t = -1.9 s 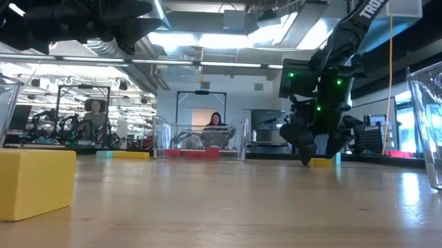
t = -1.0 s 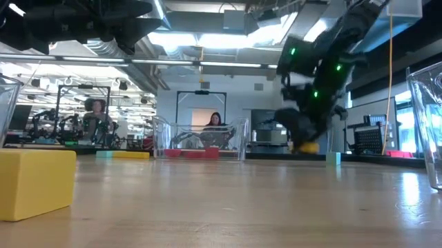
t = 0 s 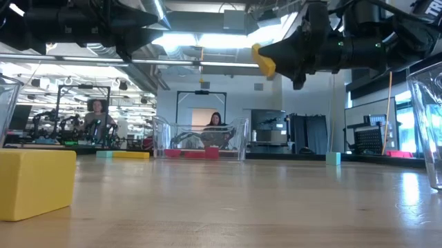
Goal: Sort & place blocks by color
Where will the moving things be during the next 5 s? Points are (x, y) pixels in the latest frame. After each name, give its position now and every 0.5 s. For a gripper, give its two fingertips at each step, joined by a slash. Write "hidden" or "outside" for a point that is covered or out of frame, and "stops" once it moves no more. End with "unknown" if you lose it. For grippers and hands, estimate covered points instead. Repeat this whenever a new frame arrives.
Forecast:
small yellow block: (263, 61) (261, 51) (268, 40) hidden hidden hidden hidden hidden hidden hidden hidden
robot's right gripper: (258, 52)/(257, 60) (257, 52)/(257, 60) (258, 31)/(252, 44) outside outside outside outside outside outside outside (328, 76)/(322, 78)

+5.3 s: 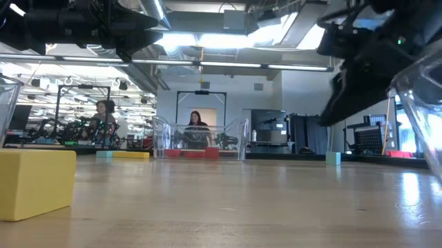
long yellow block: (131, 155) (131, 155) (131, 155) (131, 155) (131, 155) (131, 155) (131, 155) (124, 155) (119, 155) stops
clear plastic bin: (200, 140) (200, 140) (200, 140) (200, 140) (200, 140) (200, 140) (200, 140) (195, 130) (196, 130) (200, 139) (200, 140)
clear plastic bin: (423, 112) (426, 116) (430, 120) stops
small red block: (173, 153) (173, 153) (173, 153) (173, 153) (173, 153) (173, 153) (173, 153) (172, 151) (168, 151) (162, 153) (162, 153)
flat red block: (195, 154) (195, 154) (195, 154) (195, 154) (195, 154) (195, 154) (195, 154) (184, 151) (172, 151) (166, 154) (166, 154)
thick red block: (212, 153) (212, 153) (212, 153) (212, 153) (212, 153) (212, 153) (212, 153) (195, 147) (177, 146) (168, 152) (167, 152)
robot's left gripper: (163, 35)/(158, 23) (163, 35)/(158, 23) (163, 37)/(158, 26) (162, 58)/(164, 50) (124, 97)/(126, 98) (125, 134)/(120, 138) (131, 140)/(130, 143) (124, 152)/(124, 152) (125, 151)/(125, 151) (135, 143)/(135, 143) (137, 125)/(137, 125)
robot's right gripper: (320, 126)/(316, 125) (266, 36)/(263, 48) (251, 12)/(250, 22) (252, 8)/(250, 18) (252, 8)/(250, 18) (251, 14)/(250, 24) stops

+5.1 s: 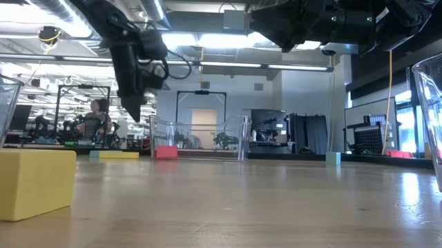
robot's left gripper: (138, 120)/(138, 120) (127, 133)/(127, 133) (113, 143)/(113, 143) (111, 144)/(111, 144) (112, 150)/(112, 150) (85, 151)/(85, 151) (97, 152)/(97, 152) (115, 147)/(115, 147) (115, 140)/(115, 141) (129, 130)/(119, 129) (125, 149)/(114, 152)

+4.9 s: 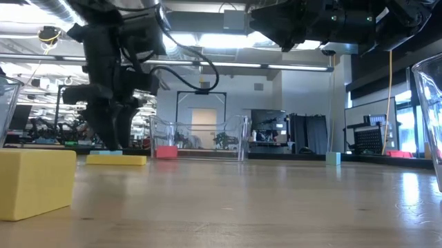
long yellow block: (116, 160) (116, 160) (131, 132) (143, 96) (154, 61) (166, 26) (148, 20) (73, 3) hidden hidden hidden
robot's left gripper: (127, 146)/(116, 148) (118, 162)/(107, 166) (132, 132)/(129, 133) (171, 45)/(170, 42) (168, 34)/(167, 30) (168, 34)/(167, 29) (169, 31)/(168, 27) outside outside outside outside

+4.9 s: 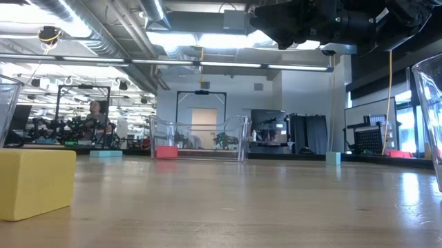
yellow rectangular block: (33, 184) (33, 184) (33, 184) (34, 184) (35, 184) hidden hidden hidden (172, 10) stops
robot's left gripper: outside (91, 34)/outside (91, 105)/outside (73, 146)/outside (63, 159)/outside (56, 151)/(26, 155) outside (195, 1)/outside (179, 7)/outside stops
robot's right gripper: (254, 12)/(250, 21) (255, 11)/(250, 20) (255, 9)/(250, 19) (255, 9)/(250, 19) (256, 8)/(250, 19) (256, 8)/(250, 19) (257, 6)/(251, 18) (260, 0)/(252, 13) stops

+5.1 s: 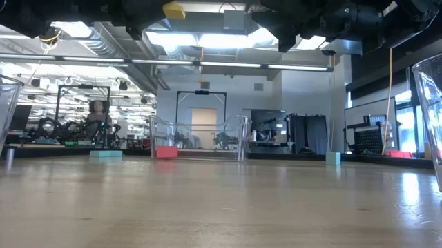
robot's left gripper: (178, 5)/outside (178, 5)/outside (177, 6)/outside outside outside outside outside outside (166, 24)/(154, 3) (158, 24)/(146, 3) (158, 23)/(146, 3)
robot's right gripper: (259, 1)/(252, 16) (259, 1)/(252, 16) (259, 3)/(252, 18) (259, 10)/(252, 24) (259, 10)/(252, 24) (259, 9)/(252, 23) (259, 9)/(252, 23) (259, 9)/(252, 23) (260, 15)/(252, 29) (260, 16)/(252, 31) (294, 5)/(281, 34)

